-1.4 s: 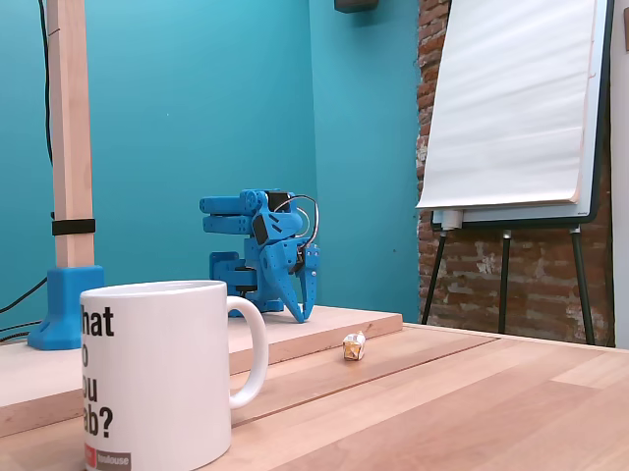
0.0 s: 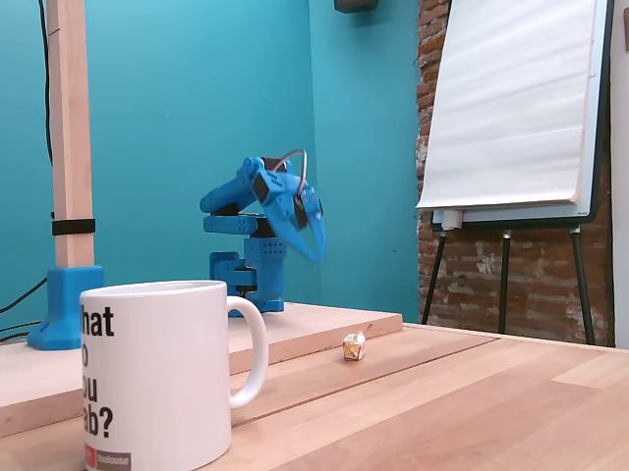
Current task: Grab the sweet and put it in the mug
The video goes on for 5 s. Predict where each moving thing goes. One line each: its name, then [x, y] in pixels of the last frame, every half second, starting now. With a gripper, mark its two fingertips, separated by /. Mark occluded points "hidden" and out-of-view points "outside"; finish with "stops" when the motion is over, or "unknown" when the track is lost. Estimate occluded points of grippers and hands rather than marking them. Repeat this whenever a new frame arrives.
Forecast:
blue robot gripper: [316, 262]/[321, 259] [314, 278]/[330, 273] [313, 294]/[340, 288] [321, 306]/[355, 299] [335, 313]/[372, 307] [338, 323]/[376, 318] [339, 332]/[376, 327] [329, 339]/[367, 334] [330, 341]/[367, 336] [331, 343]/[367, 339] [331, 345]/[364, 342]

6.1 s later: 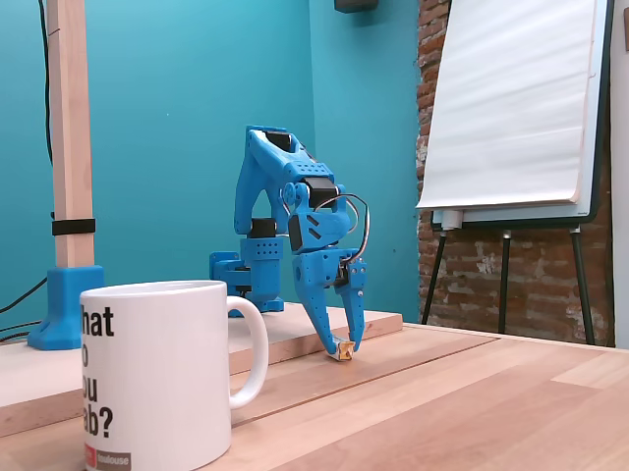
wrapped caramel sweet: [342, 348] [283, 279] [224, 209] [165, 139] [122, 174] [142, 142] [138, 135] [109, 150] [97, 139] [95, 112] [147, 93]
blue robot gripper: [332, 352]/[355, 350] [270, 284]/[289, 274] [208, 215]/[223, 198] [145, 146]/[157, 122] [100, 181]/[111, 155] [118, 148]/[133, 120] [113, 142]/[129, 112] [84, 158]/[98, 127] [70, 146]/[86, 115] [68, 116]/[87, 86] [119, 95]/[143, 66]

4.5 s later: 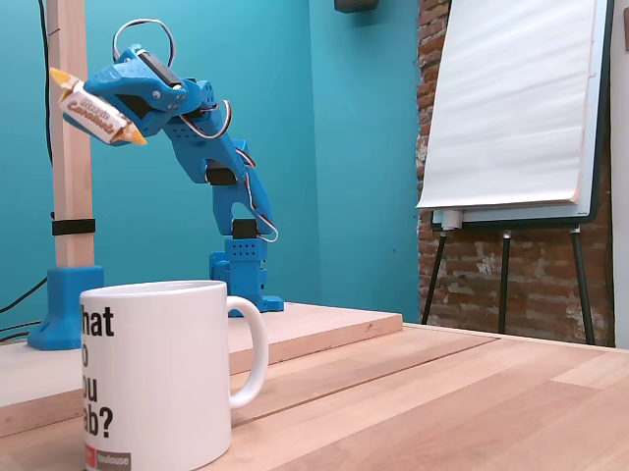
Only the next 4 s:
wrapped caramel sweet: [95, 112] [147, 93] [147, 97] hidden hidden hidden hidden hidden hidden
blue robot gripper: [68, 116]/[87, 86] [119, 95]/[143, 66] [119, 99]/[142, 71] [119, 97]/[145, 66] [144, 117]/[168, 89] [206, 173]/[222, 154] [268, 229]/[276, 219] [314, 276]/[318, 272] [332, 304]/[336, 299]

